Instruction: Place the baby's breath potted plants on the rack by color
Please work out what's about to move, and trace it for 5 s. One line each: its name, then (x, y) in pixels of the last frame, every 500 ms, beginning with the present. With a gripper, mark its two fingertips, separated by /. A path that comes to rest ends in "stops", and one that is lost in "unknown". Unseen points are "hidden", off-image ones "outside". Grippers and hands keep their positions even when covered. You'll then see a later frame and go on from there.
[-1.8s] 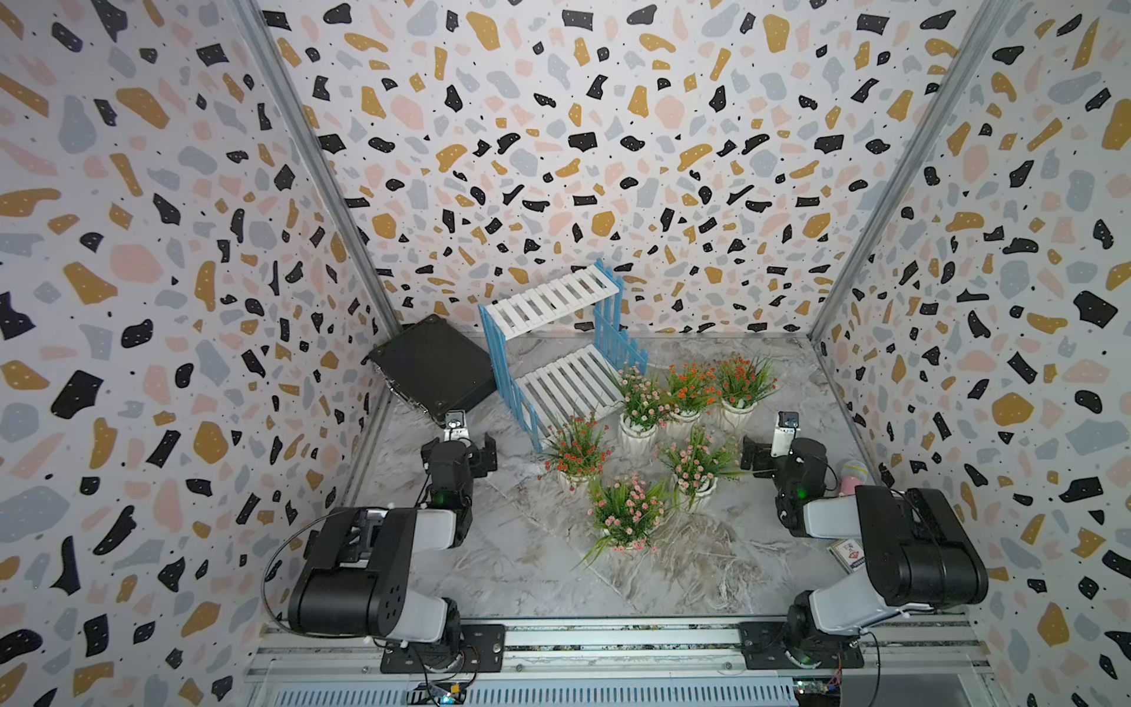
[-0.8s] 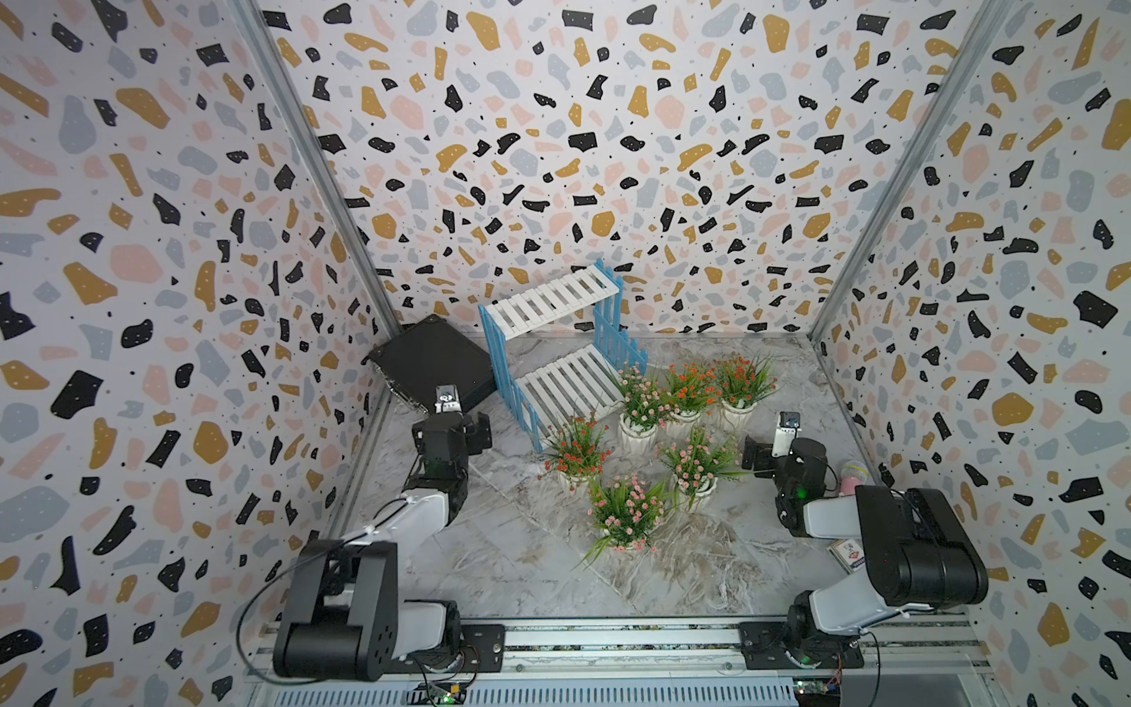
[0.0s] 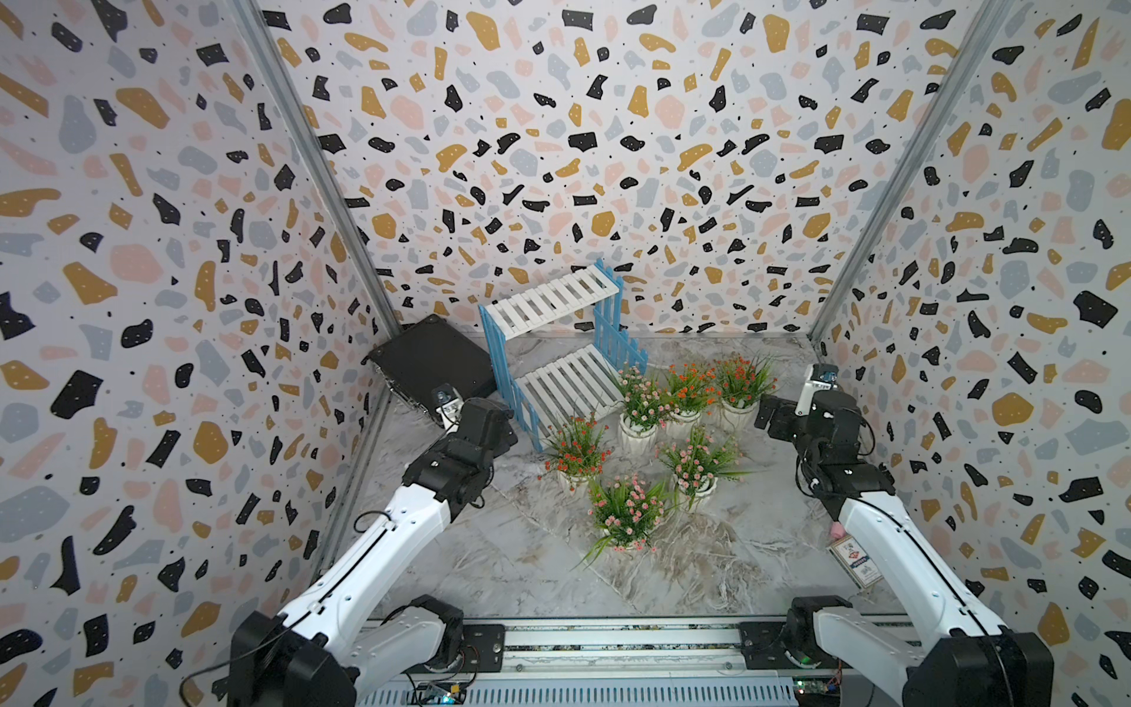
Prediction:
blue and white slatted rack: (562, 355) (562, 355) (562, 355) (563, 353) (573, 356) (590, 363) (600, 369) stops
pink-flowered potted plant: (640, 410) (640, 410) (640, 410) (640, 410) (643, 415) (648, 425) (652, 434) stops
robot's left gripper: (454, 443)/(496, 420) (500, 425)/(541, 407) (519, 410)/(540, 401) (528, 406)/(534, 403) (532, 406)/(535, 405) (541, 412)/(545, 411) (540, 418)/(565, 417) (494, 406)/(543, 400) (471, 500)/(518, 489) (520, 493)/(564, 495) (550, 479)/(593, 487)
robot's right gripper: (765, 394)/(811, 406) (738, 403)/(779, 410) (735, 402)/(774, 408) (735, 402)/(773, 408) (736, 403)/(774, 408) (736, 404)/(775, 408) (735, 405)/(773, 408) (731, 404)/(769, 406) (727, 398)/(765, 399) stops

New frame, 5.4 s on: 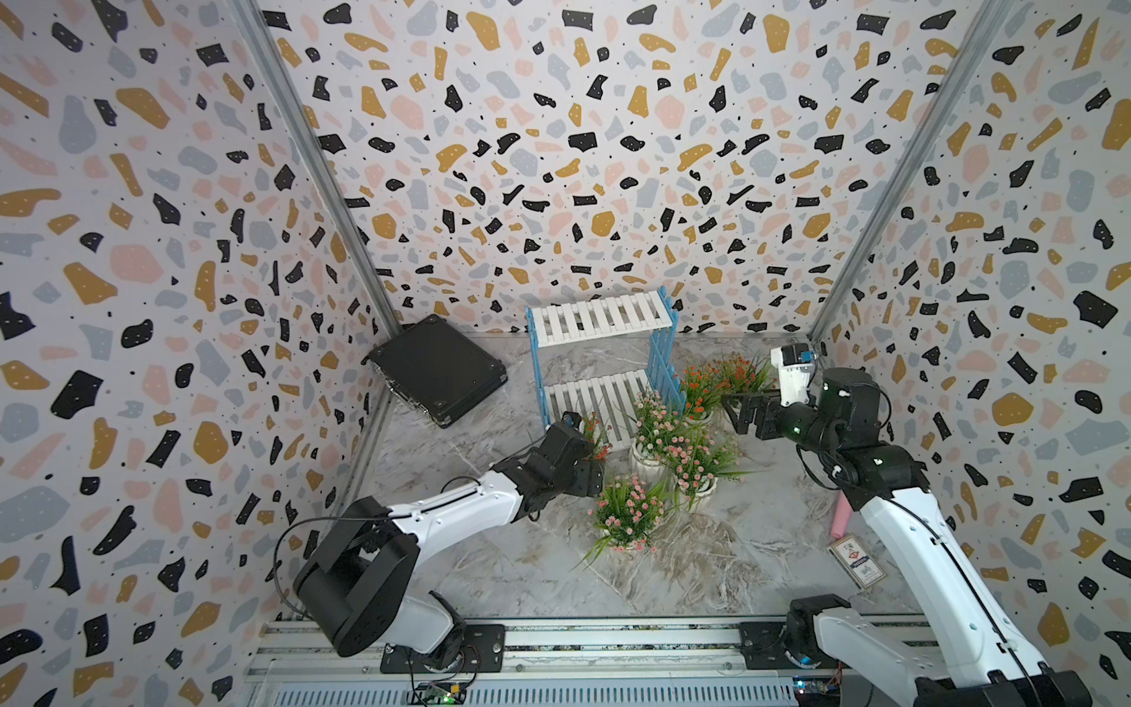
red-flowered potted plant: (585, 451) (589, 445) (590, 441) (590, 436) (594, 418) (591, 396) (570, 384) stops
robot's left gripper: (559, 465)/(602, 473) (560, 466)/(602, 473) (565, 458)/(601, 465) (566, 453)/(600, 461) (569, 430)/(604, 438) (578, 409)/(611, 418) (554, 394)/(586, 397) (549, 392)/(584, 393) (547, 385)/(590, 386) (570, 385)/(615, 395) (569, 408)/(614, 422)
robot's right gripper: (722, 397)/(761, 393) (723, 397)/(762, 393) (723, 399)/(761, 395) (724, 399)/(761, 395) (727, 399)/(765, 395) (728, 398)/(767, 395) (726, 399)/(765, 396) (725, 401)/(763, 398) (724, 402)/(762, 399) (722, 407)/(760, 406) (726, 408)/(768, 415)

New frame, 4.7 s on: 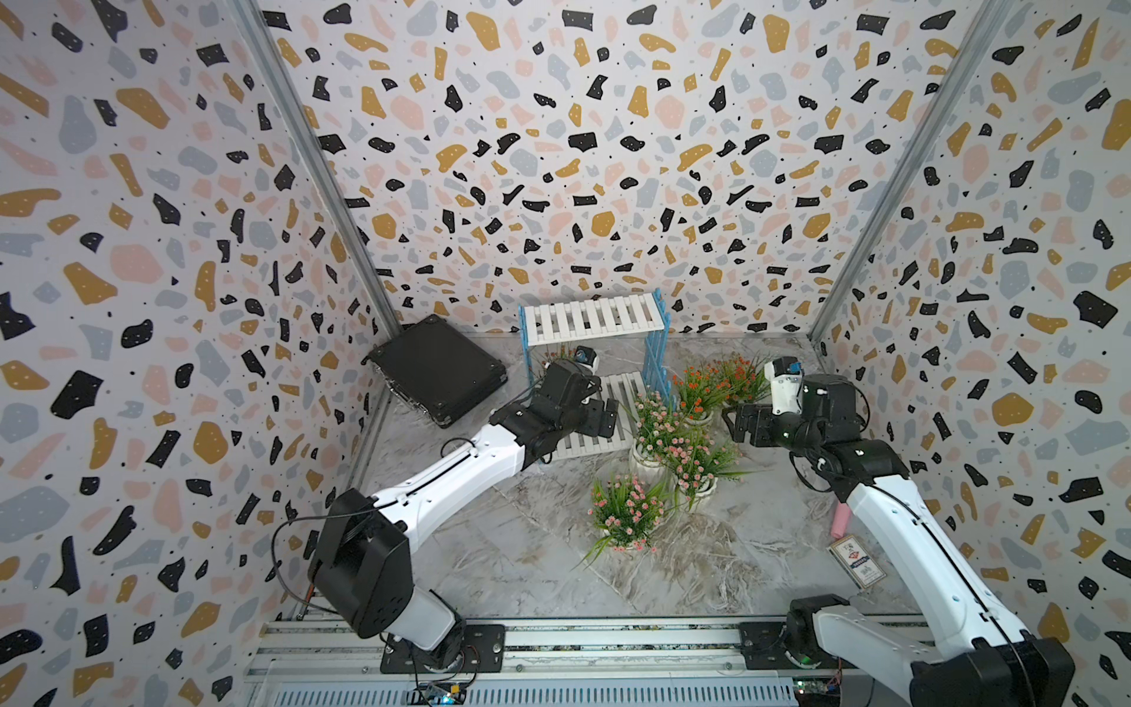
robot's left gripper: (572, 397)/(616, 409) (563, 418)/(609, 430) (558, 444)/(603, 456) (558, 447)/(603, 459) stops
robot's right gripper: (723, 409)/(762, 411) (726, 418)/(767, 426) (715, 410)/(755, 416) (711, 399)/(750, 401) (708, 388)/(746, 391) (714, 389)/(747, 391) (730, 408)/(764, 412) (728, 415)/(769, 421) (719, 404)/(759, 410) (718, 392)/(757, 397) (720, 382)/(754, 387)

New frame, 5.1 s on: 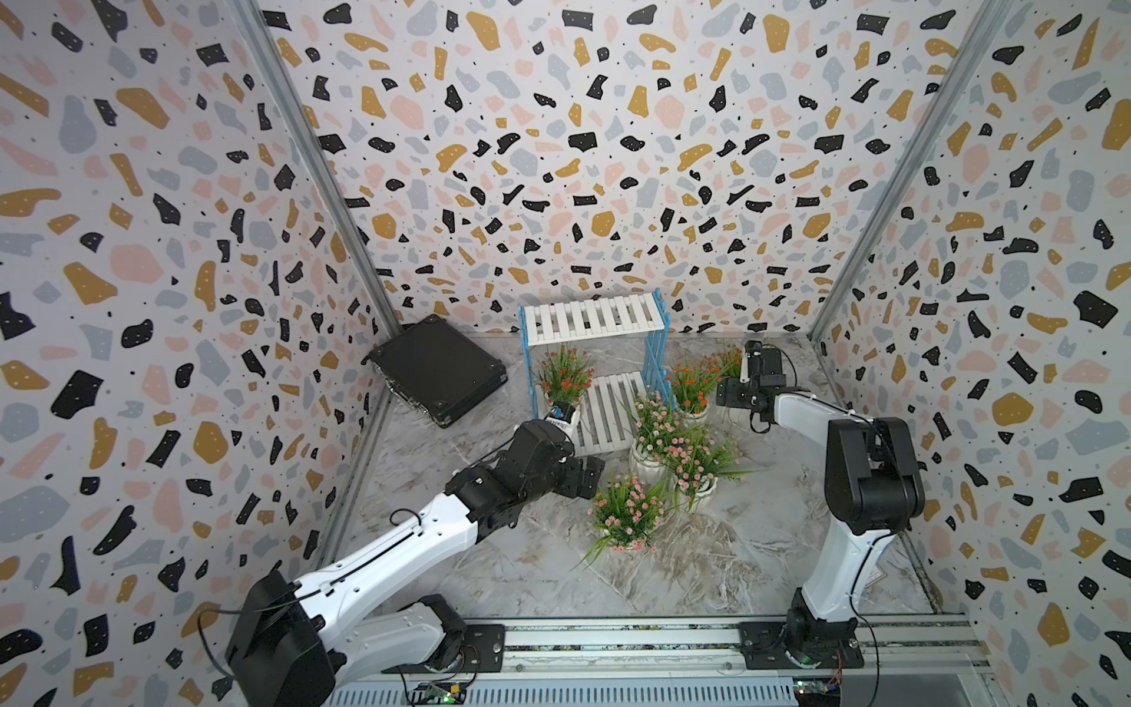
red-flowered potted plant: (732, 378) (747, 391) (755, 376) (702, 357) (631, 353) (594, 371) (583, 380) (603, 382) (611, 372) stops
robot's left gripper: (558, 452)/(603, 465) (557, 451)/(602, 465) (551, 457)/(596, 470) (533, 452)/(582, 463) (493, 456)/(544, 456) (477, 472)/(527, 466) (480, 471)/(530, 466) (482, 470)/(531, 465) stops
robot's right gripper: (721, 382)/(755, 387) (736, 404)/(773, 410) (746, 391)/(787, 395) (696, 363)/(737, 357) (616, 365)/(653, 351) (581, 386)/(614, 370) (575, 395)/(608, 379) (595, 402)/(627, 390) (600, 385)/(631, 374) (606, 375)/(638, 367) (604, 369)/(636, 362)

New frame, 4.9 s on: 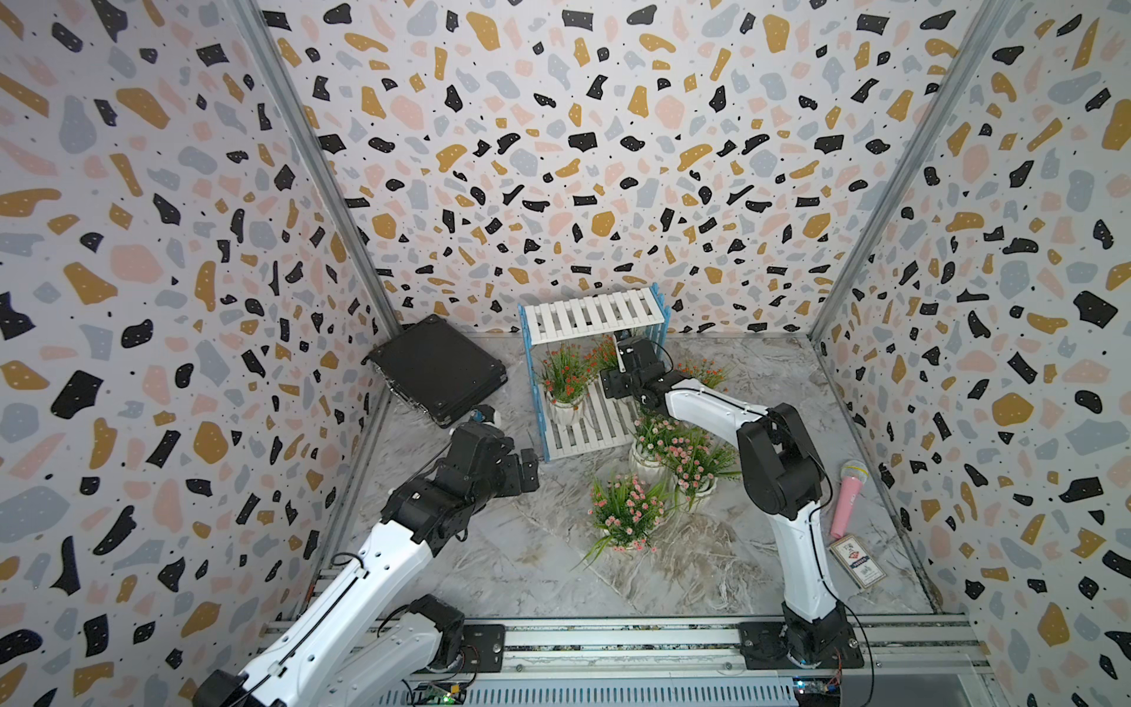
pink-flowered potted plant: (654, 444) (654, 444) (654, 440) (654, 437) (654, 437) (655, 437) (670, 435) (689, 437) (707, 440) (732, 449) (737, 449)
pink-flowered potted plant: (696, 470) (696, 470) (696, 470) (696, 470) (696, 470) (696, 470) (705, 472) (712, 474) (728, 479) (756, 495) (763, 500)
robot's left gripper: (487, 465)/(536, 460) (488, 465)/(536, 460) (489, 466)/(537, 461) (505, 466)/(552, 463) (561, 461)/(604, 468) (589, 441)/(628, 452) (609, 446)/(646, 460) (649, 456)/(685, 474) (671, 457)/(706, 476) (705, 464)/(739, 486) (678, 434)/(715, 453)
robot's right gripper: (604, 369)/(637, 362) (602, 373)/(639, 364) (617, 387)/(655, 376) (673, 374)/(716, 366) (730, 386)/(772, 389) (736, 389)/(777, 394) (737, 388)/(777, 393) (741, 388)/(782, 393) (748, 386)/(791, 392) (754, 383)/(798, 388) (744, 367)/(789, 371)

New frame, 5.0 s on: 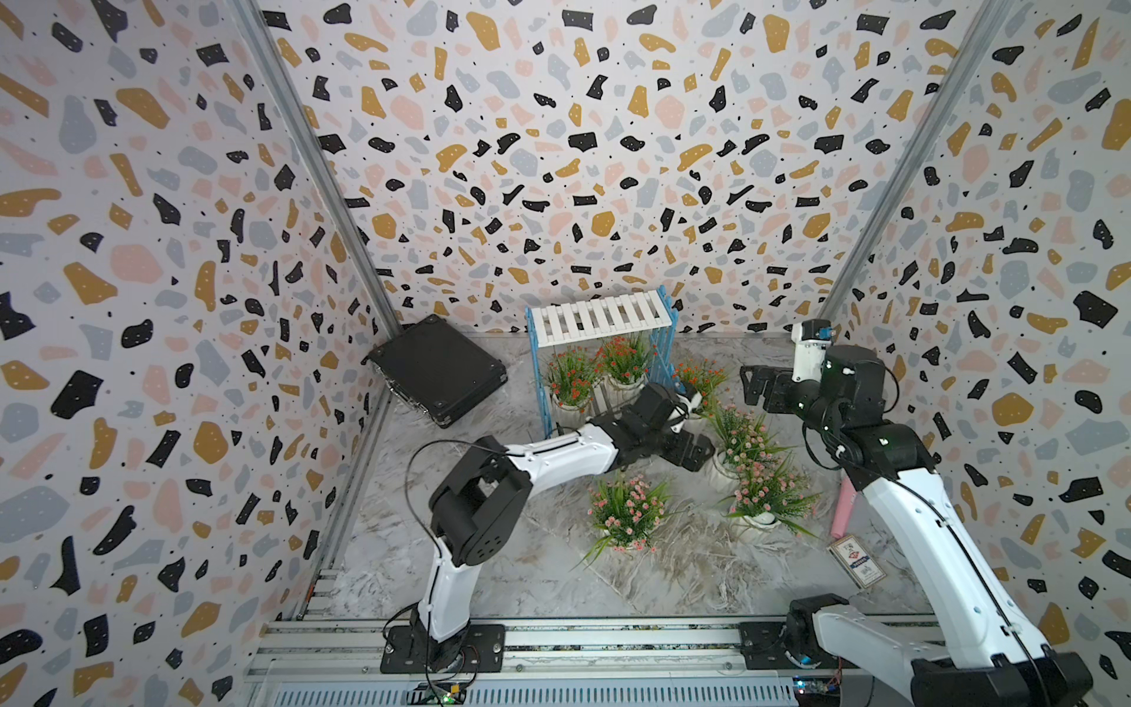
orange-red-flowered potted plant: (696, 394) (696, 399) (696, 399) (696, 399) (695, 399) (693, 396) (691, 391) (689, 386) (691, 389) (702, 391) (712, 373)
robot's left gripper: (678, 434)/(715, 453) (602, 403)/(643, 412) (570, 403)/(612, 407) (571, 405)/(613, 409) (561, 408)/(604, 411) (540, 408)/(583, 406) stops
robot's right gripper: (744, 367)/(789, 371) (738, 354)/(779, 360) (742, 385)/(776, 394) (706, 400)/(734, 396) (690, 406)/(717, 396) (680, 409)/(706, 396) (674, 408)/(700, 394) (673, 400)/(697, 386) (678, 401)/(702, 387) (690, 405)/(716, 393) (701, 387)/(729, 376)

